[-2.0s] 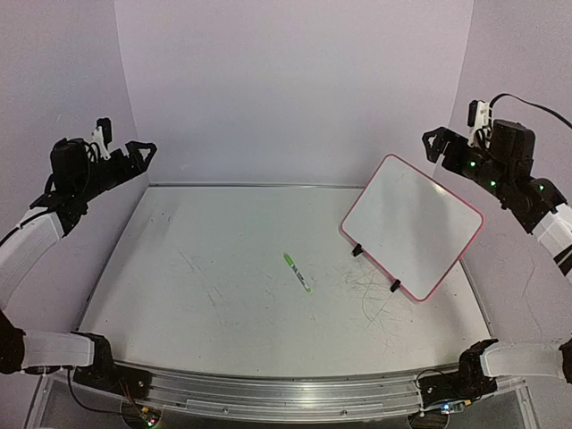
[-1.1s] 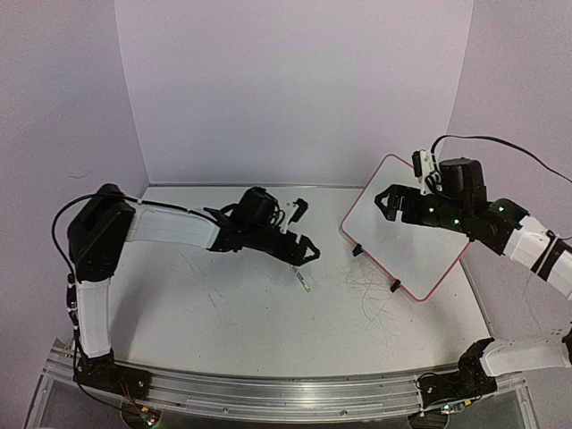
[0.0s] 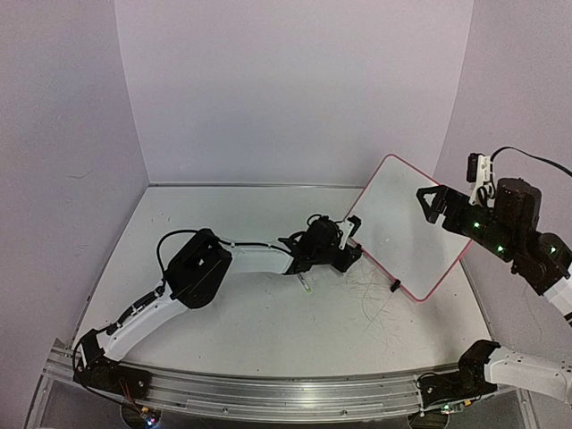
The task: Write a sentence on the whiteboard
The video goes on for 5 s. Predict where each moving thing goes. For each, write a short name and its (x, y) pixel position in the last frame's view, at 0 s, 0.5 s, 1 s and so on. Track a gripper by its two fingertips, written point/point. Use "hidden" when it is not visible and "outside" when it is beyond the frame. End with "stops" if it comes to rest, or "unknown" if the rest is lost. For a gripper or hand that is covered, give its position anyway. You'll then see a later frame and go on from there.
pink-framed whiteboard: (411, 228) (377, 222) (341, 215) (305, 208) (280, 210) (278, 210) (278, 210) (278, 210) (279, 212) (282, 214) (294, 226)
white marker pen: (299, 273) (295, 273) (291, 273) (287, 273) (286, 273) (286, 273) (286, 273) (297, 276) (321, 266) (343, 240) (349, 232)
green marker cap: hidden hidden hidden hidden hidden hidden hidden hidden (310, 256) (334, 227) (341, 220)
robot's left gripper: (353, 253)/(359, 257) (347, 256)/(350, 258) (314, 253)/(317, 255) (260, 257)/(264, 257) (245, 270)/(249, 270) (245, 270)/(249, 269) (245, 270)/(249, 270) (245, 271)/(249, 270) (251, 274)/(255, 273) (263, 280)/(267, 280) (269, 294)/(273, 293)
robot's right gripper: (419, 192)/(448, 203) (418, 193)/(447, 204) (408, 196)/(437, 206) (383, 207)/(412, 213) (317, 271)/(344, 257) (286, 289)/(305, 270) (282, 283)/(293, 272) (305, 289)/(306, 288) (341, 268)/(342, 267) (354, 255)/(355, 254) (363, 251)/(364, 251)

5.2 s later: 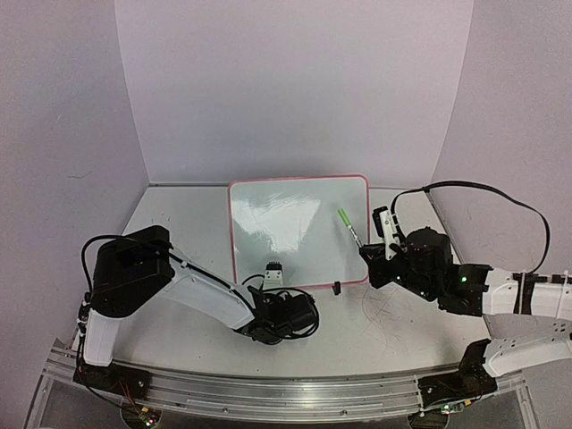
white marker pen: (351, 230) (346, 226) (315, 232) (289, 236) (287, 239) (287, 237) (287, 222) (292, 176) (296, 174) (298, 178) (301, 183)
green marker cap: (343, 217) (337, 213) (301, 221) (271, 226) (267, 228) (267, 228) (267, 212) (262, 172) (263, 171) (266, 175) (269, 179)
robot's left gripper: (274, 302)/(279, 302) (259, 311)/(286, 318) (227, 216)/(252, 211) (270, 239)/(284, 236) (272, 232)/(279, 229) (278, 234)/(280, 233) (273, 213)/(275, 212) (268, 169)/(268, 167) (273, 173)/(273, 171) (276, 179)/(275, 177) (276, 180)/(275, 178)
robot's right gripper: (362, 250)/(363, 249) (356, 245)/(357, 245) (328, 252)/(329, 251) (307, 250)/(308, 248) (308, 252)/(309, 250) (308, 253)/(309, 252) (305, 239)/(332, 225) (330, 180)/(347, 187) (305, 171)/(310, 176) (296, 177)/(296, 179) (296, 181)/(296, 183)

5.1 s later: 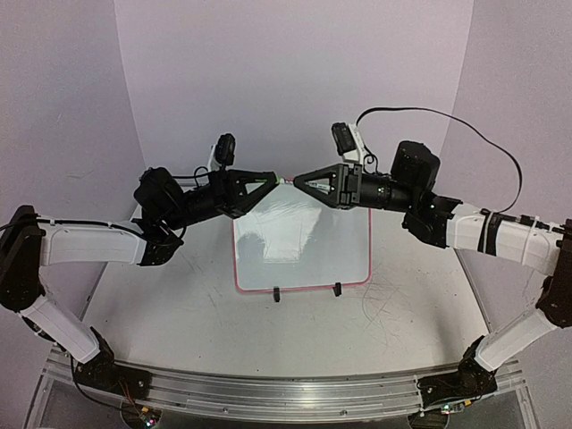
white marker pen: (302, 184) (330, 185) (359, 177) (363, 177) (355, 182) (353, 183) (353, 190) (363, 179) (379, 157) (368, 154) (328, 168)
green marker cap: (270, 181) (239, 182) (199, 207) hidden hidden (199, 284) stops
robot's left gripper: (276, 180)/(275, 178) (275, 191)/(274, 190) (198, 184)/(199, 182) (186, 270)/(189, 268) (193, 291)/(196, 290) (192, 290)/(199, 286) (185, 285)/(198, 278) (189, 252)/(210, 241) (201, 236)/(219, 226) (217, 222)/(231, 213) (233, 233)/(242, 225)
robot's right gripper: (296, 181)/(296, 183) (299, 192)/(299, 193) (373, 171)/(373, 171) (362, 179)/(362, 179) (355, 182)/(355, 182) (353, 183)/(353, 183) (352, 187)/(353, 187) (351, 194)/(352, 194) (373, 173)/(374, 173) (368, 159)/(370, 159) (306, 173)/(308, 173)

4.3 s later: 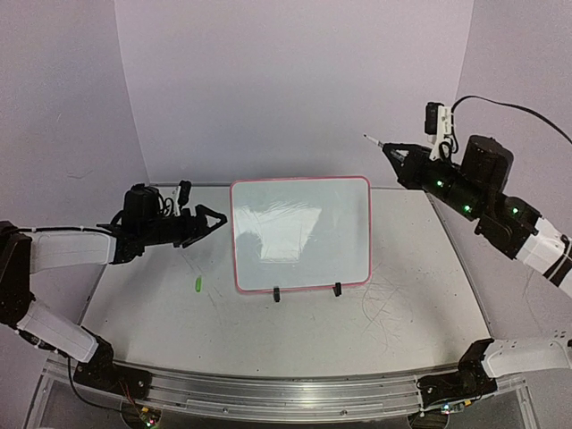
white marker pen: (386, 147) (347, 162) (307, 176) (295, 176) (285, 182) (263, 196) (265, 197) (265, 197) (265, 197) stops
robot's left gripper: (209, 230)/(226, 220) (228, 229)/(238, 221) (240, 231)/(246, 224) (245, 229)/(249, 223) (246, 232)/(249, 227) (244, 235)/(245, 233) stops
robot's right gripper: (386, 148)/(388, 148) (336, 159)/(338, 159) (297, 182)/(299, 182) (295, 175)/(297, 175) (281, 181)/(283, 181) (261, 195)/(263, 195) stops

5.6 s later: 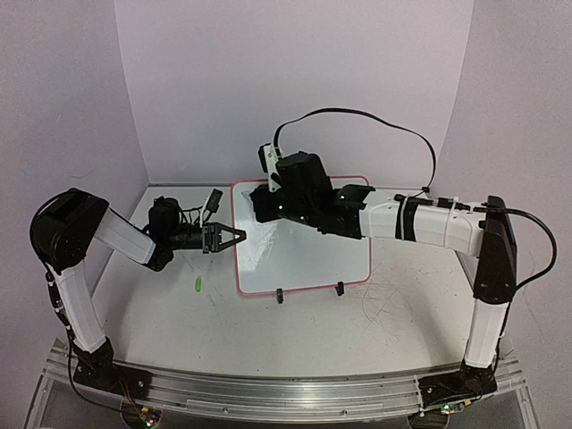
white marker pen: (257, 197) (255, 203) (253, 209) (257, 214) (266, 209) (270, 209) (269, 212) (268, 210) stops
robot's right gripper: (255, 196)/(257, 195) (252, 201)/(254, 200) (251, 208)/(253, 208) (255, 214)/(257, 213) (263, 208)/(265, 207) (268, 206)/(270, 206) (266, 213)/(268, 212) (266, 209)/(268, 209) (268, 206)/(270, 205) stops

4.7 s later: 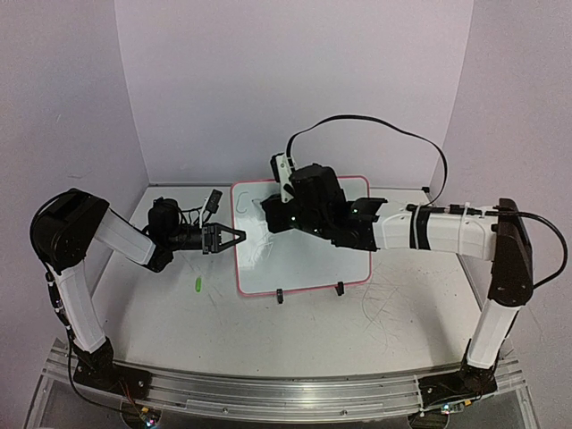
white marker pen: (267, 206) (266, 207) (265, 208) (265, 212) (267, 216) (272, 214) (273, 209) (268, 206) (274, 211) (281, 203) (280, 202)
robot's right gripper: (265, 205)/(267, 204) (265, 204)/(267, 204) (263, 206)/(265, 206) (263, 209)/(265, 209) (265, 215)/(267, 215) (271, 212)/(274, 212) (272, 206)/(274, 206) (266, 204)/(269, 203) (267, 209)/(269, 208) (281, 202)/(283, 202) (278, 200)/(280, 200)

